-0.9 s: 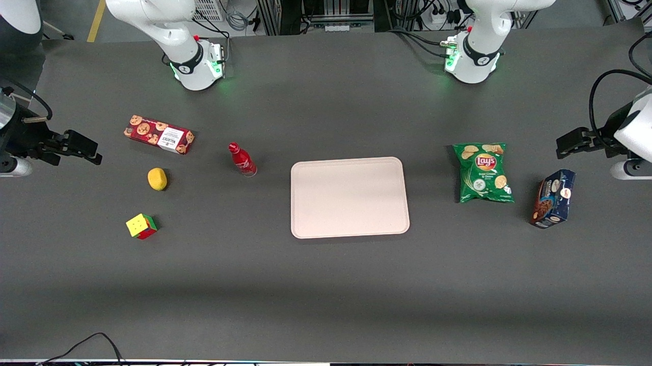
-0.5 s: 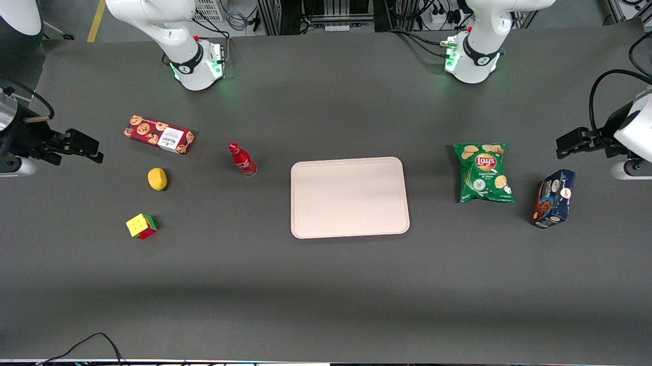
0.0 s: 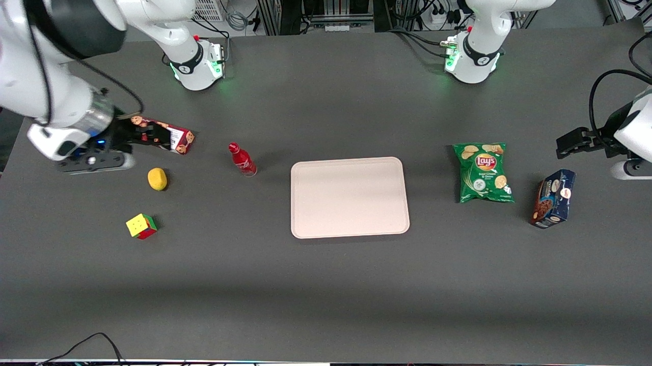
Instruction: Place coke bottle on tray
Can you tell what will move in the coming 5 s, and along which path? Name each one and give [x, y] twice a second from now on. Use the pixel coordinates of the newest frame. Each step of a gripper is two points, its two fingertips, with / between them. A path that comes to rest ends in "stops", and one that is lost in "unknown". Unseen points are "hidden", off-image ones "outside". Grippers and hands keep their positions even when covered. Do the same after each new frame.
red coke bottle: [242, 160] [242, 160] [242, 160] [242, 160] [243, 160] [251, 162] [268, 165] [286, 168] [302, 181] [310, 196] [311, 201]
gripper: [132, 151]/[169, 147] [196, 138]/[228, 135] [214, 145]/[243, 142] [222, 151]/[249, 148] [229, 153]/[249, 150] [234, 153]/[244, 152] [226, 135]/[238, 134] [238, 138]/[252, 138] [296, 175]/[308, 176] [306, 193]/[317, 194] [303, 196]/[314, 197]

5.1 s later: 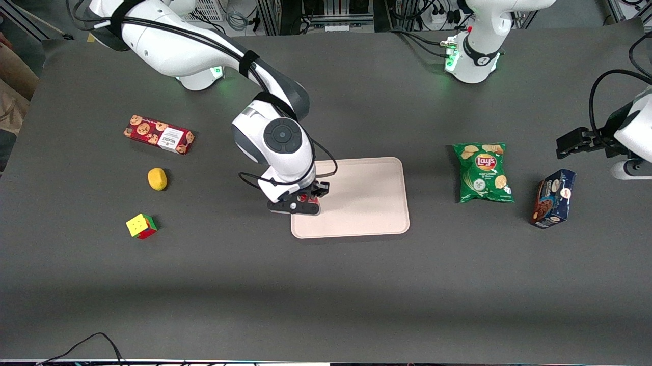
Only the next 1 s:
gripper: [303, 197]/[313, 198] [297, 197]/[322, 200] [260, 199]/[293, 204]

